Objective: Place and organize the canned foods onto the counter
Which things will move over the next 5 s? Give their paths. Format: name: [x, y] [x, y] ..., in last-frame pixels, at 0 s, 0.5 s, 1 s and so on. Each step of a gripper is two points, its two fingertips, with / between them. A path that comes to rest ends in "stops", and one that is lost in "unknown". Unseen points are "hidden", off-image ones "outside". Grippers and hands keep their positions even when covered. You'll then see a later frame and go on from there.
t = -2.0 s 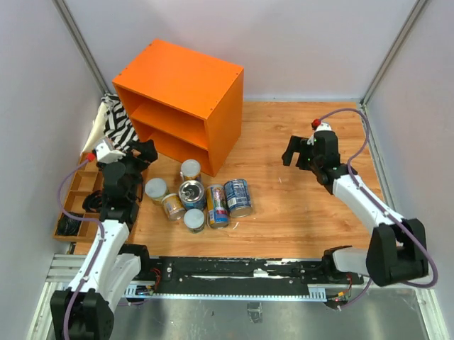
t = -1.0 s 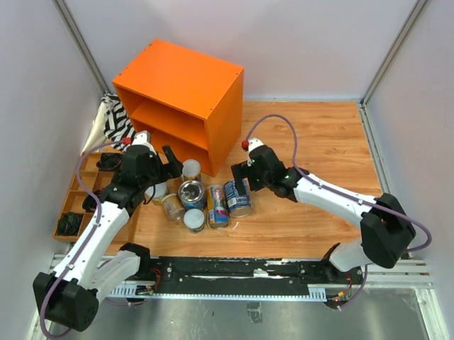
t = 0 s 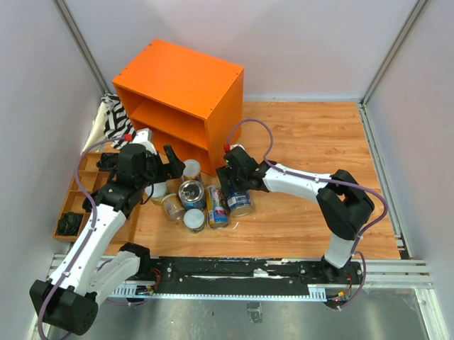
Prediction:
dark blue can: [238, 198] [241, 198] [246, 195] [246, 179] [237, 130] [226, 106] [213, 81] [215, 65] stops
robot's left gripper: [162, 169]/[184, 165] [161, 168]/[183, 164] [159, 167]/[181, 162] [159, 167]/[181, 162] [159, 166]/[181, 162] [160, 165]/[182, 161] [162, 163]/[184, 159] [166, 157]/[187, 156] [172, 149]/[192, 149] [185, 147]/[205, 150] [201, 142]/[222, 146]
robot's right gripper: [225, 192]/[245, 185] [227, 194]/[245, 187] [234, 189]/[252, 179] [233, 177]/[252, 164] [229, 130]/[252, 114] [215, 110]/[238, 91] [202, 81]/[225, 64] [205, 62]/[226, 50] [205, 60]/[226, 48] [210, 59]/[237, 45] [229, 77]/[258, 61]

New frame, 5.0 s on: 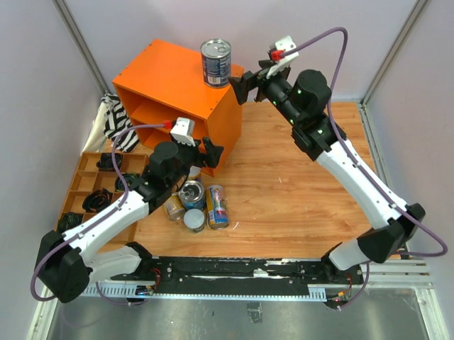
dark blue can: [216, 63] [220, 62] [238, 59] [254, 60] [265, 60] stops
orange shelf unit: [182, 107] [184, 107] [196, 109] [211, 114] [223, 116] stops
robot's left gripper: [201, 142]/[222, 146] [216, 136]/[227, 138] [243, 133]/[249, 135] [264, 134]/[270, 136] [277, 134]/[285, 135] [279, 152]/[305, 158] [241, 169]/[269, 174] [193, 185]/[218, 182] [160, 195]/[179, 184] [153, 198]/[172, 186] [152, 198]/[171, 186]
robot's right gripper: [230, 77]/[258, 62] [259, 102]/[280, 93] [285, 115]/[308, 109] [302, 132]/[333, 129] [313, 143]/[345, 143] [307, 156]/[338, 153] [298, 163]/[326, 156] [246, 181]/[270, 167] [215, 196]/[236, 180] [194, 206]/[214, 189] [185, 209]/[204, 192]

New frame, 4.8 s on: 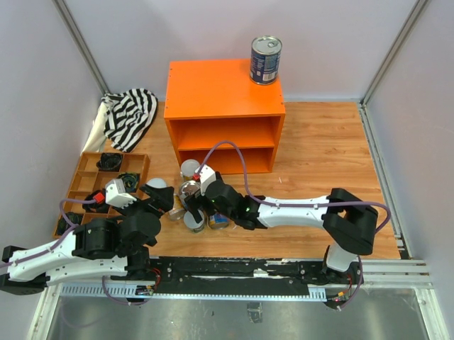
bright blue can: [192, 195] [192, 195] [191, 195] [190, 195] [192, 195] [195, 197] [197, 196] [195, 187] [204, 159] [229, 120] [259, 86]
robot's right gripper: [189, 209]/[208, 192] [182, 208]/[201, 191] [178, 203]/[198, 188] [177, 199]/[195, 185] [178, 200]/[196, 186] [184, 204]/[200, 188] [187, 202]/[203, 185] [183, 196]/[200, 176] [188, 164]/[209, 141] [211, 122]/[239, 102] [245, 83]/[275, 71]

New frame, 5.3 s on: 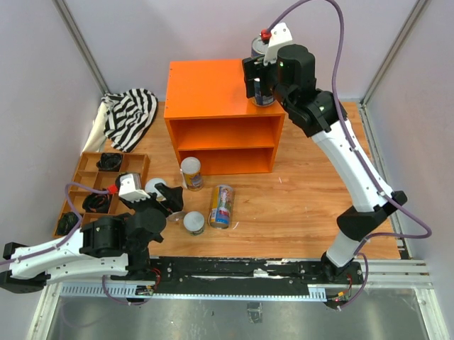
robot's left gripper: [157, 193]/[181, 186] [161, 192]/[186, 188] [165, 193]/[191, 190] [170, 194]/[196, 191] [174, 193]/[199, 188] [173, 186]/[197, 180] [179, 179]/[203, 175] [181, 175]/[204, 171] [186, 171]/[198, 169] [183, 178]/[197, 177] [186, 176]/[201, 177]
robot's right gripper: [247, 78]/[275, 69] [256, 75]/[285, 71] [255, 77]/[283, 73] [256, 68]/[288, 64] [266, 63]/[299, 58] [272, 82]/[305, 75] [274, 94]/[307, 86] [274, 109]/[306, 100] [277, 124]/[305, 116] [277, 131]/[305, 122] [280, 141]/[308, 132]

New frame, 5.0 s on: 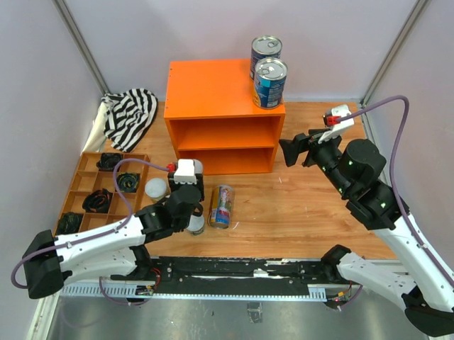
tall yellow can with white lid: [194, 176] [204, 155] [211, 138] [209, 118] [216, 89] [225, 73] [226, 65] [229, 60] stops
robot's left gripper: [185, 177]/[200, 178] [195, 155]/[212, 156] [199, 137]/[218, 139] [197, 120]/[217, 122] [205, 85]/[225, 86] [213, 69]/[231, 70] [213, 61]/[230, 62] [219, 55]/[235, 56] [221, 54]/[237, 55] [217, 48]/[245, 50] [196, 63]/[226, 63]
robot's right gripper: [280, 140]/[308, 130] [283, 153]/[309, 145] [282, 162]/[307, 155] [276, 168]/[301, 160] [271, 171]/[295, 162] [269, 171]/[293, 161] [266, 170]/[290, 160] [262, 169]/[286, 159] [259, 168]/[284, 158] stops

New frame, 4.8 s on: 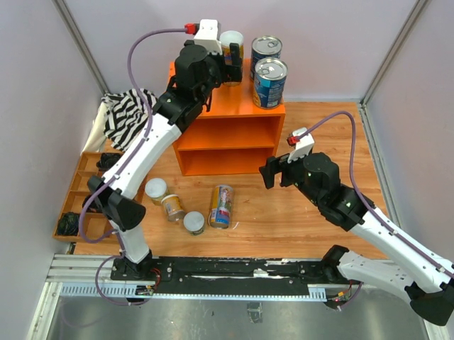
tall multicolored can: [221, 206] [221, 206] [221, 206] [221, 206] [221, 206] [223, 206] [223, 207] [226, 203] [228, 191] [226, 164] [224, 148]
robot's left gripper: [212, 56]/[240, 58] [195, 101]/[222, 101] [205, 173]/[228, 176] [210, 192]/[233, 196] [213, 196]/[236, 201] [215, 196]/[235, 200] [219, 196]/[235, 199] [223, 189]/[240, 194] [224, 181]/[242, 187] [217, 154]/[238, 160] [215, 123]/[240, 129]
robot's right gripper: [260, 168]/[285, 158] [257, 176]/[281, 167] [259, 184]/[283, 177] [264, 186]/[289, 180] [268, 187]/[293, 181] [270, 187]/[295, 182] stops

